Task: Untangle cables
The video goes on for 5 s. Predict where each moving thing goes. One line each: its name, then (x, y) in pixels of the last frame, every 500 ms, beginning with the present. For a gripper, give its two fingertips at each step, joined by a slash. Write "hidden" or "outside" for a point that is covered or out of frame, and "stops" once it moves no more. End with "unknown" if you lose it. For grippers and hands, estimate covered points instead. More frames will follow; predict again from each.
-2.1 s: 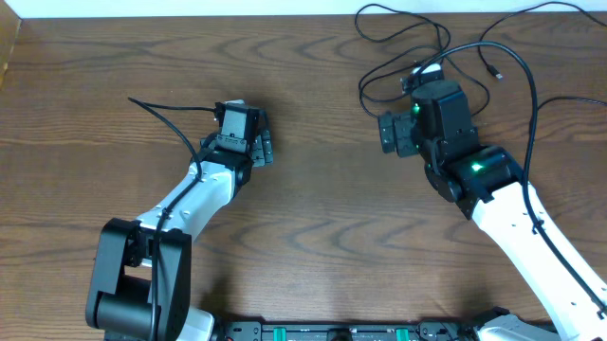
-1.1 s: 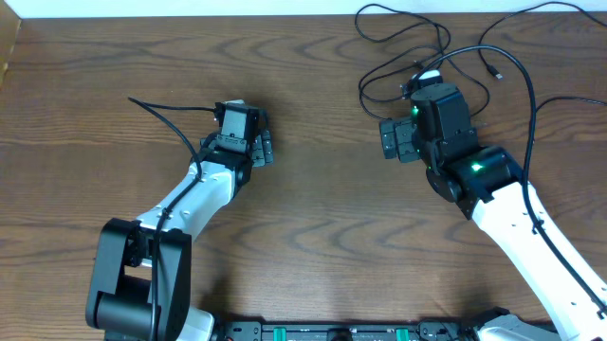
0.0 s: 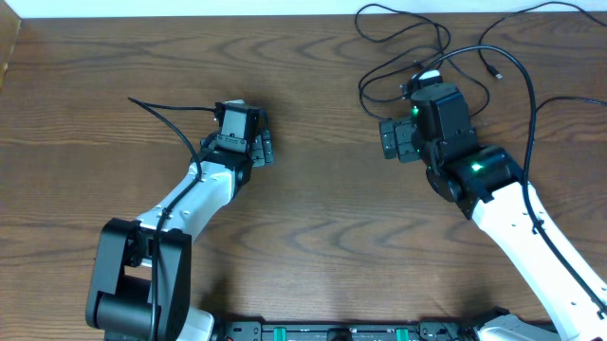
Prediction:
robot's left gripper: (218, 147)/(258, 142) (218, 147)/(258, 142) (218, 147)/(258, 142) (217, 149)/(257, 144) (212, 142)/(254, 136) (194, 128)/(240, 120) (159, 171)/(206, 160) (160, 196)/(205, 184) (167, 195)/(215, 190) stops

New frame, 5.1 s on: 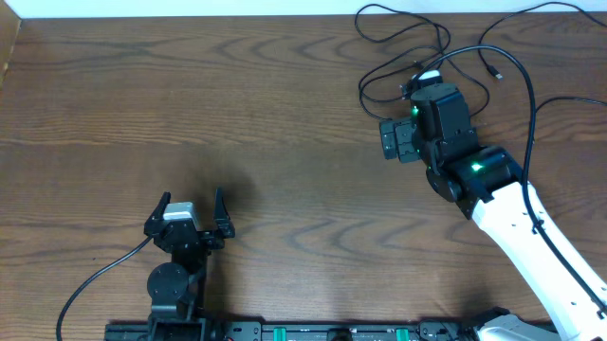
robot's right gripper: (388, 125)/(439, 114) (388, 125)/(439, 114) (388, 126)/(439, 115) (392, 138)/(443, 126) (397, 153)/(446, 148) (402, 181)/(449, 174) (414, 196)/(460, 189) (439, 192)/(487, 190) (453, 190)/(506, 190) (457, 190)/(511, 190) (457, 190)/(511, 190)

